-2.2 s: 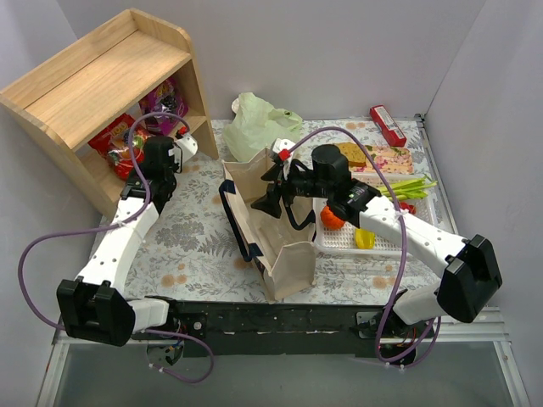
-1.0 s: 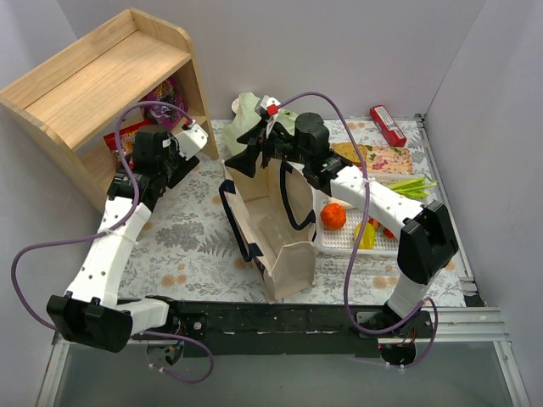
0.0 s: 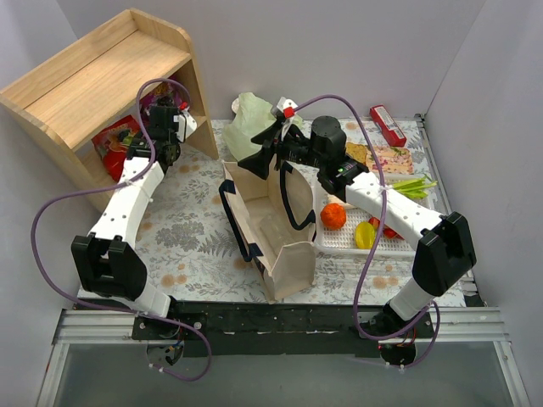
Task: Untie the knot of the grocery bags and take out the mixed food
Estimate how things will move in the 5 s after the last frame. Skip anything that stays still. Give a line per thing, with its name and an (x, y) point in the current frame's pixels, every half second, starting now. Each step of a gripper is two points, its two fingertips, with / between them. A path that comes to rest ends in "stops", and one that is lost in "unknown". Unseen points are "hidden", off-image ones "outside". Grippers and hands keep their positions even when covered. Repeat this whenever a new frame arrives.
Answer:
purple snack bag: (162, 102) (162, 101) (162, 100) (161, 100) (164, 100) (165, 101) (165, 102) (165, 102) (165, 102) (167, 112) (166, 120)
red snack bag: (118, 148) (112, 151) (108, 155) (108, 156) (108, 156) (107, 156) stops
robot's left gripper: (141, 151)/(142, 152) (130, 156)/(132, 157) (136, 143)/(157, 160) (140, 133)/(165, 143) (123, 122)/(151, 120) (145, 114)/(151, 113) (159, 133)/(164, 132) (148, 142)/(169, 138) (158, 130)/(160, 130) (182, 140)/(184, 140) (173, 139)/(179, 137)
robot's right gripper: (238, 161)/(251, 140) (239, 164)/(252, 142) (242, 167)/(254, 145) (245, 170)/(258, 147) (250, 171)/(263, 145) (247, 181)/(257, 152) (245, 181)/(256, 152) (246, 184)/(256, 156) (245, 189)/(255, 160) stops

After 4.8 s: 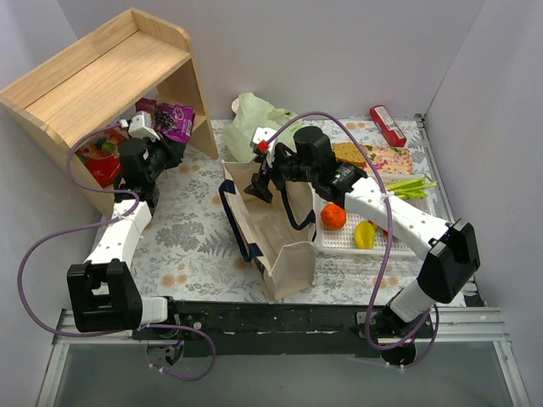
beige canvas tote bag: (270, 227) (270, 227) (270, 227) (270, 227) (270, 227) (270, 227) (270, 227) (272, 228) (277, 230) (278, 237) (277, 238)
clear plastic bottle: (277, 237) (277, 237) (277, 237) (277, 237) (277, 237) (277, 237) hidden hidden (288, 253) (286, 255) (285, 258)
purple snack bag: (167, 120) (164, 120) (159, 122) (156, 122) (152, 123) (151, 120) (153, 120) stops
robot's left gripper: (182, 143)/(183, 143) (170, 145)/(182, 141) (201, 164)/(202, 164) (217, 144)/(218, 144) (175, 143)/(177, 143) (179, 151)/(181, 151) (200, 136)/(224, 148) (243, 166)/(254, 175) (261, 161)/(263, 164) (253, 188)/(255, 191) (247, 193)/(250, 196)
robot's right gripper: (244, 190)/(254, 161) (244, 193)/(254, 165) (245, 195)/(255, 167) (248, 192)/(259, 163) (255, 200)/(266, 171) (254, 199)/(265, 171) (254, 212)/(262, 182) (267, 246)/(273, 217) (276, 245)/(281, 215) (269, 242)/(276, 215) (259, 260)/(267, 236)

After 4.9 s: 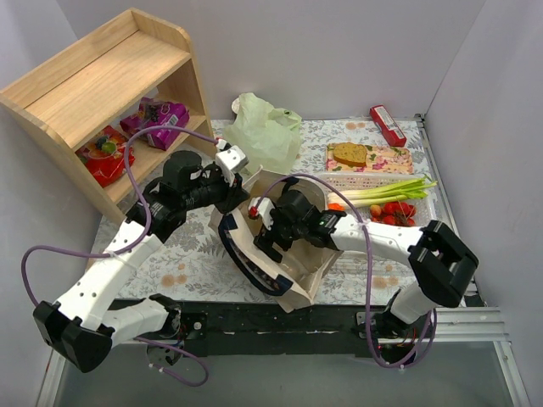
clear plastic bottle: (285, 258) (287, 259) (284, 219) (278, 175) (279, 143) (277, 155) (275, 162) (265, 133) (239, 62) (195, 34) (150, 22)
robot's left gripper: (249, 192)/(251, 195) (245, 193)/(248, 196) (247, 192)/(249, 195) (240, 164)/(262, 186) (228, 115)/(251, 124) (257, 156)/(263, 142) (271, 163)/(274, 149) (282, 147)/(284, 143) (238, 55)/(250, 65) (175, 18)/(195, 27) (129, 9)/(152, 15)
robot's right gripper: (261, 256)/(270, 232) (265, 258)/(267, 251) (279, 220)/(280, 209) (282, 179)/(283, 164) (283, 151)/(284, 138) (283, 169)/(281, 162) (280, 177)/(277, 170) (290, 176)/(287, 166) (305, 160)/(323, 130) (303, 162)/(324, 132) (301, 167)/(322, 137)

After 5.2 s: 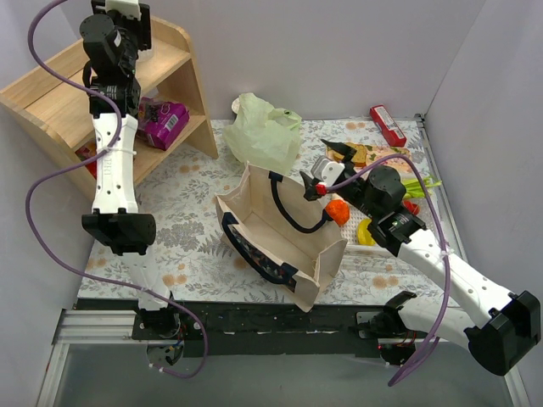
clear plastic bottle: (136, 21) (125, 19) (124, 17) (122, 15) (121, 21) (133, 42) (141, 38) (153, 35) (153, 36) (153, 48) (153, 51)
robot's left gripper: (115, 11)/(138, 14) (104, 10)/(126, 11) (111, 3)/(136, 6) (102, 11)/(143, 15) outside (99, 35)/(134, 22) (128, 41)/(144, 29) (138, 35)/(150, 26) (135, 21)/(146, 17) (134, 28)/(138, 26) (130, 37)/(148, 34)
robot's right gripper: (300, 170)/(320, 140) (301, 178)/(319, 148) (301, 184)/(318, 153) (301, 186)/(318, 156) (296, 164)/(317, 134) (294, 173)/(314, 144) (297, 180)/(315, 151) (297, 183)/(313, 154) (294, 184)/(310, 155) (284, 169)/(300, 140) (249, 102)/(270, 71)

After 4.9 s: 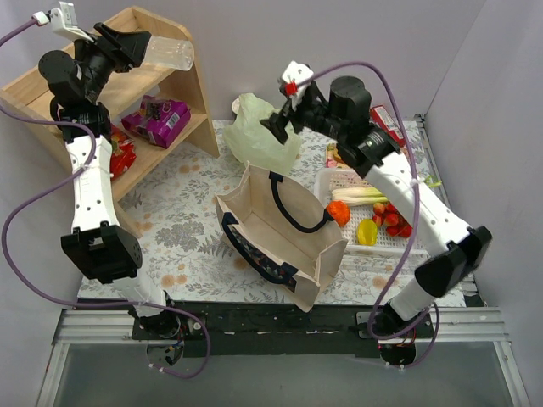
clear plastic bottle: (153, 51) (153, 51) (153, 51) (153, 51) (153, 51) (153, 51) (158, 45) (161, 39) (162, 39) (163, 37) (163, 33)
robot's left gripper: (132, 34)/(147, 31) (107, 56)/(149, 68) (112, 40)/(146, 42) (130, 48)/(137, 23) (106, 30)/outside (138, 72)/(132, 34) (156, 57)/(153, 19) (160, 51)/(156, 14) (160, 53)/(160, 17) (161, 51)/(163, 29) (159, 45)/(159, 43)
robot's right gripper: (259, 119)/(279, 89) (211, 84)/(230, 55) (213, 102)/(230, 75) (250, 119)/(268, 86) (269, 148)/(284, 116) (276, 156)/(291, 124) (281, 165)/(295, 133) (283, 169)/(297, 138) (284, 168)/(297, 137) (285, 173)/(299, 142) (285, 173)/(299, 142)

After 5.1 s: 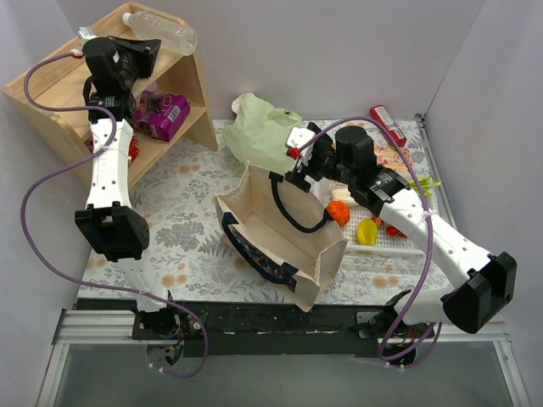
robot's left gripper: (158, 45)/(158, 43) (156, 50)/(158, 32) (170, 66)/(174, 36) (181, 57)/(181, 24) (181, 57)/(180, 22) (187, 60)/(187, 25) (170, 34)/(202, 27) (184, 19)/(209, 54) (195, 16)/(207, 51) (191, 20)/(201, 53) (180, 37)/(187, 54)
robot's right gripper: (285, 173)/(299, 142) (285, 174)/(298, 144) (284, 178)/(297, 147) (285, 177)/(298, 146) (284, 178)/(297, 147) (284, 178)/(297, 147) (286, 188)/(299, 158) (289, 192)/(304, 161) (295, 191)/(312, 162) (299, 190)/(316, 162) (299, 191)/(316, 162)

